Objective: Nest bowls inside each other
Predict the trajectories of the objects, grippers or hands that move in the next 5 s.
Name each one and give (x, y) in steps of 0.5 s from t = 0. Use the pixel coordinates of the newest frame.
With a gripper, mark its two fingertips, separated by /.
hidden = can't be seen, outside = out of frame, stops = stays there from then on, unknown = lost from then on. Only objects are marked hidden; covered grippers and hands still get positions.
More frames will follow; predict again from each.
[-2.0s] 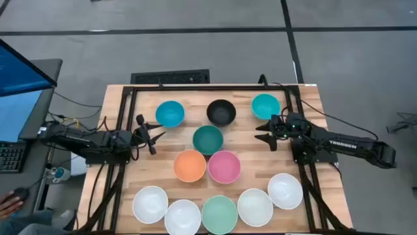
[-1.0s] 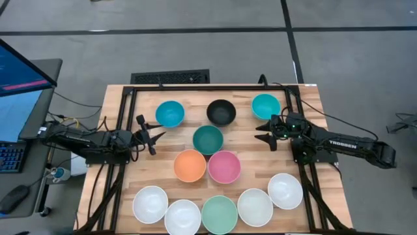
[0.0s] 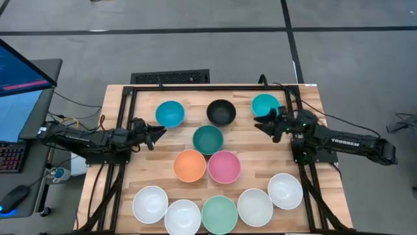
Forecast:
turquoise bowl: (266, 106) (266, 106) (266, 106) (266, 106) (266, 106) (266, 106) (266, 106) (266, 107) (265, 107) (265, 109) (262, 114)
robot's left gripper: (166, 129)/(167, 132) (155, 131)/(156, 138) (159, 119)/(160, 127) (160, 119)/(161, 126) (164, 117)/(165, 123) (162, 111)/(164, 117) stops
robot's right gripper: (254, 124)/(253, 118) (250, 105)/(255, 96) (234, 83)/(240, 78) (239, 89)/(245, 85) (258, 102)/(266, 97) (249, 114)/(257, 109) (252, 117)/(260, 113) (252, 123)/(260, 118) (252, 120)/(259, 116) (253, 123)/(259, 119) (251, 125)/(252, 124)

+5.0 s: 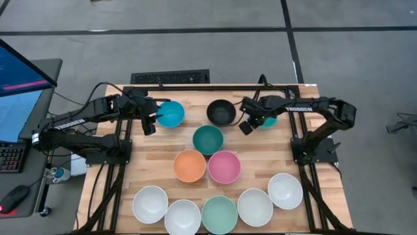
turquoise bowl: (262, 114) (250, 121) (237, 129) (231, 151) (227, 159) (226, 166) (226, 167) (225, 167) (225, 169) (225, 166) (225, 164)
robot's left gripper: (161, 108)/(163, 115) (162, 108)/(163, 115) (164, 115)/(165, 121) (166, 119)/(167, 125) (166, 120)/(166, 126) (163, 122)/(163, 128) (164, 122)/(165, 128) stops
robot's right gripper: (251, 125)/(252, 124) (243, 125)/(244, 124) (230, 145)/(230, 144) (227, 169)/(227, 168) (225, 180)/(225, 179) (222, 185)/(223, 183) (222, 184)/(222, 182) (223, 185)/(224, 180) (220, 186)/(222, 177) (221, 184)/(221, 183) (220, 182)/(220, 181)

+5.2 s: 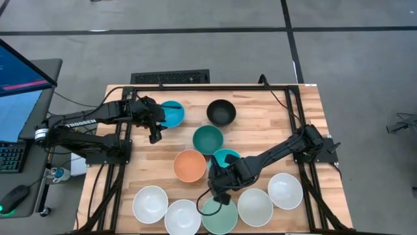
turquoise bowl: (225, 164) (227, 165) (228, 165) (229, 166) (228, 170) (227, 173) stops
robot's left gripper: (166, 122)/(167, 128) (166, 122)/(167, 128) (166, 123)/(167, 129) (167, 123)/(168, 128) (175, 132)/(175, 138) (167, 141)/(167, 147) (168, 136)/(168, 142) (169, 132)/(168, 138) stops
robot's right gripper: (221, 181)/(221, 180) (220, 183)/(221, 180) (223, 180)/(224, 178) (217, 184)/(219, 180) (221, 147)/(227, 139) (207, 118)/(213, 113) (201, 113)/(209, 109) (207, 119)/(215, 114) (206, 122)/(213, 117) (209, 123)/(214, 119) (213, 119)/(213, 119)

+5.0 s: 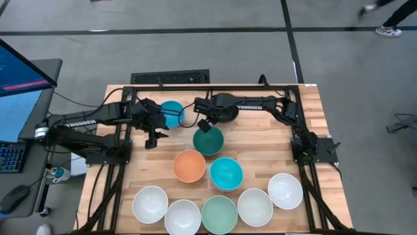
black bowl: (224, 109) (224, 111) (230, 148) (229, 166) (227, 171) (223, 169) stops
robot's right gripper: (213, 119)/(213, 119) (215, 120)/(215, 120) (224, 169)/(224, 169) (223, 186)/(223, 185) (221, 190)/(222, 189) (216, 186)/(217, 185) (218, 190)/(219, 185) (216, 173)/(220, 164) (209, 128)/(215, 122) (214, 136)/(220, 130) (216, 138)/(221, 133)

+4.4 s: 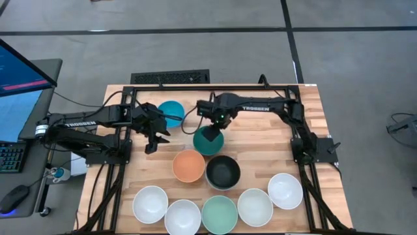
dark green bowl: (208, 140) (208, 140) (208, 140) (208, 140) (208, 142) (208, 144) (209, 144) (219, 170) (222, 173) stops
robot's right gripper: (215, 134)/(220, 129) (216, 138)/(221, 133) (211, 132)/(216, 127) (214, 132)/(220, 127) (216, 138)/(221, 133) (213, 126)/(214, 126) (221, 133)/(222, 133) (230, 160)/(231, 160) (235, 162)/(235, 161) (234, 166)/(240, 162) (242, 151)/(247, 147)

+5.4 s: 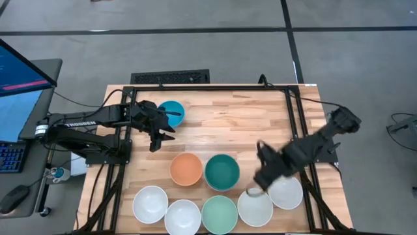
off-white bowl: (255, 208) (255, 208) (255, 208) (255, 208) (251, 201) (244, 193) (236, 184) (227, 175) (222, 170) stops
robot's left gripper: (175, 132)/(175, 138) (175, 133)/(175, 139) (175, 133)/(175, 139) (175, 133)/(175, 139) (175, 133)/(175, 139) (175, 133)/(175, 139) (176, 131)/(176, 137) (174, 132)/(174, 138) (174, 132)/(174, 138) (174, 132)/(174, 138) (169, 121)/(170, 129)
robot's right gripper: (267, 173)/(272, 168) (257, 193)/(265, 186) (257, 195)/(264, 187) (259, 195)/(264, 189) (261, 193)/(261, 192) (266, 176)/(267, 176) (244, 155)/(245, 154) (232, 165)/(233, 164) (234, 162)/(238, 159) (237, 161)/(242, 156) (227, 151)/(235, 143)

